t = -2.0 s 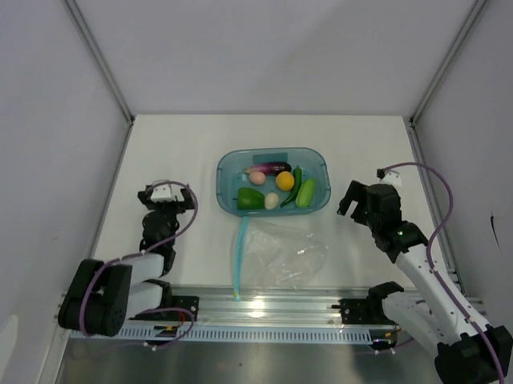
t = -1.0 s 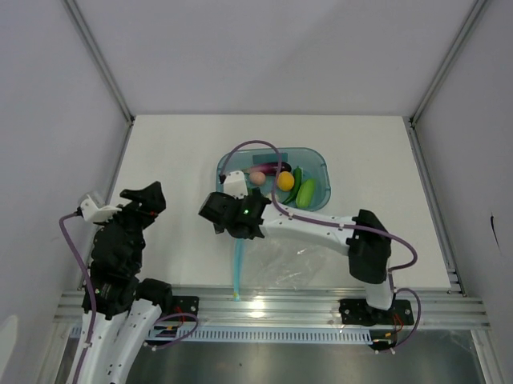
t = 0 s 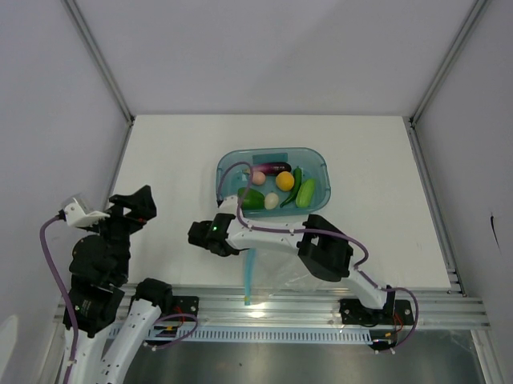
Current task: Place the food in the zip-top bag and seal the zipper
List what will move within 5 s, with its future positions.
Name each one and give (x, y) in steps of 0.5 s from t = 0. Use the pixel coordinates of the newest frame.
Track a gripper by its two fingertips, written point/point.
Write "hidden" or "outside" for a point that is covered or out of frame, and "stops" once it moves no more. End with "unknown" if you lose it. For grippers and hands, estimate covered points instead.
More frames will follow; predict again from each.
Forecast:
clear zip-top bag with blue zipper: (290, 259) (293, 261) (293, 262) (293, 262) (293, 262) (296, 263) (304, 266) (302, 264) (252, 226) (265, 251) (269, 252)
robot's left gripper: (122, 200)/(146, 185) (151, 202)/(175, 193) (215, 246)/(228, 242) (241, 254)/(252, 252) (252, 252)/(264, 250) (260, 253)/(269, 252) (266, 253)/(268, 252) (270, 249)/(270, 249) (247, 222)/(247, 222) (243, 238)/(243, 238) (244, 238)/(244, 238)
robot's right gripper: (251, 238)/(251, 238) (245, 235)/(269, 230) (279, 227)/(307, 228) (293, 216)/(320, 219) (297, 218)/(324, 221) (302, 233)/(328, 236) (293, 248)/(318, 251) (286, 247)/(311, 250) (258, 248)/(285, 242) (247, 247)/(272, 240) (238, 261)/(264, 251)

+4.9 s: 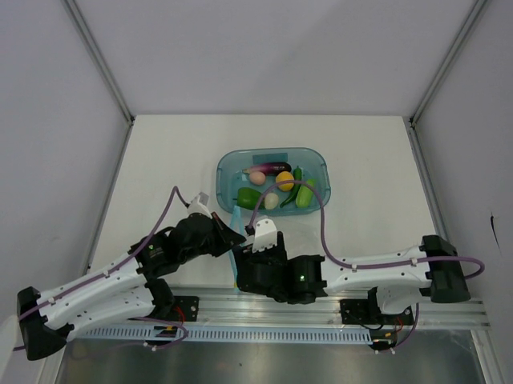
clear zip-top bag with blue zipper: (269, 252) (271, 251) (271, 251) (268, 250) (266, 250) (260, 250) (257, 250) (257, 251) (257, 251) (253, 251) (226, 245)
robot's left gripper: (244, 238)/(244, 238) (245, 239)/(245, 239) (248, 241)/(248, 241) (248, 242)/(249, 241) (225, 240)/(240, 231) (220, 245)/(234, 240) (217, 241)/(232, 238) (216, 243)/(232, 241) (216, 248)/(231, 245) (228, 252)/(233, 251) (215, 241)/(215, 241)
robot's right gripper: (239, 259)/(265, 250) (236, 258)/(262, 249) (243, 253)/(256, 249) (251, 253)/(251, 253) (258, 250)/(258, 250) (263, 239)/(263, 239) (263, 242)/(263, 242) (264, 242)/(264, 242) (267, 243)/(267, 243) (265, 244)/(265, 244) (249, 242)/(272, 237)

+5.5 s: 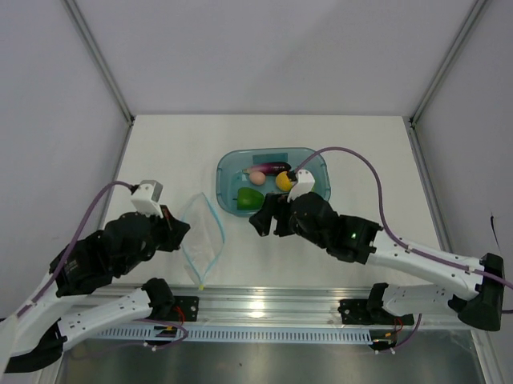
clear zip-top bag with blue zipper: (202, 239) (204, 238) (207, 239) (208, 239) (207, 239) (207, 241) (206, 242) (208, 242) (211, 242) (214, 240) (216, 239)
green bell pepper: (250, 199) (250, 199) (250, 199) (250, 201) (251, 202) (255, 202) (259, 202) (261, 201) (261, 201) (263, 202) (265, 203)
robot's left gripper: (188, 224)/(188, 224) (191, 221)/(191, 221) (196, 220)/(196, 220) (199, 218)/(199, 218) (194, 222)/(194, 222) (190, 224)/(190, 224) (195, 224)/(195, 224) (198, 222)/(198, 222) (202, 222)/(202, 222) (207, 220)/(207, 220) (207, 221)/(207, 221)
robot's right gripper: (251, 218)/(274, 214) (262, 181)/(285, 181) (238, 182)/(262, 183) (237, 196)/(262, 198) (242, 201)/(267, 199) (245, 199)/(270, 197) (247, 200)/(271, 196) (251, 201)/(275, 194) (262, 201)/(282, 191) (255, 210)/(273, 198) (253, 215)/(267, 205)

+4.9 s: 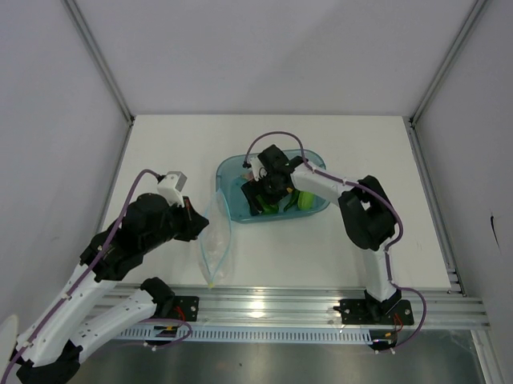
clear zip-top bag with blue zipper: (216, 239) (218, 238) (224, 236) (225, 236) (228, 236) (227, 237) stops
green bell pepper: (265, 203) (265, 201) (258, 188) (233, 215) (231, 221) (230, 228) (221, 237) (216, 243) (223, 247) stops
robot's left gripper: (207, 221)/(207, 221) (209, 220)/(209, 220) (216, 220)/(216, 220) (220, 220)/(220, 220) (218, 220)/(218, 220) (220, 221)/(220, 221) stops
robot's right gripper: (253, 215)/(269, 204) (251, 209)/(266, 200) (256, 182)/(275, 173) (226, 235)/(241, 216) (222, 229)/(243, 218) (221, 233)/(246, 223) (227, 227)/(253, 216) (282, 169)/(310, 172) (307, 172)/(316, 174) (301, 182)/(314, 184) (297, 191)/(315, 194)

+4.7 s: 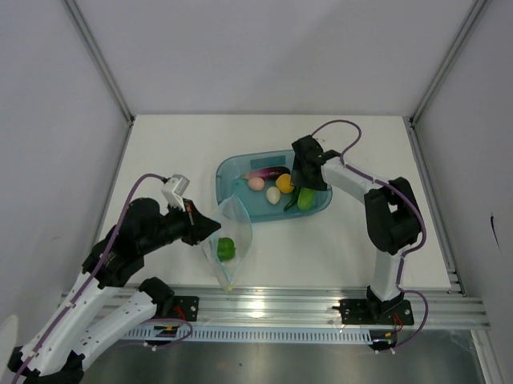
light green cucumber: (307, 195) (306, 194) (303, 190) (292, 185) (248, 212) (232, 228) (236, 237) (235, 252) stops
white egg: (273, 195) (273, 194) (266, 196) (269, 206) hidden hidden hidden hidden (269, 209) stops
robot's right gripper: (298, 185)/(316, 188) (296, 191)/(313, 193) (302, 184)/(308, 185) (289, 179)/(298, 179) (242, 210)/(250, 205) (228, 227)/(237, 224) (227, 229)/(247, 222) (241, 194)/(267, 187) (295, 144)/(319, 148) (296, 176)/(312, 180) (291, 180)/(304, 183)

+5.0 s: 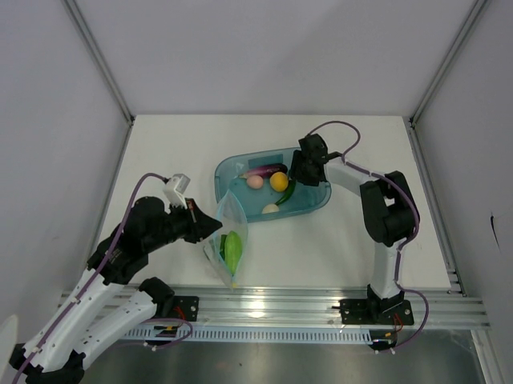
dark green chili pepper: (290, 186) (291, 187) (296, 170) (276, 192) (250, 223) (241, 232) (226, 243) (217, 250) stops
robot's right gripper: (291, 180)/(304, 183) (293, 182)/(297, 183) (297, 166)/(301, 167) (274, 183)/(279, 182) (246, 217)/(251, 215) (239, 226)/(244, 224) (237, 230)/(251, 225) (251, 212)/(266, 207) (290, 165)/(315, 168) (279, 166)/(302, 168) (271, 176)/(292, 177)

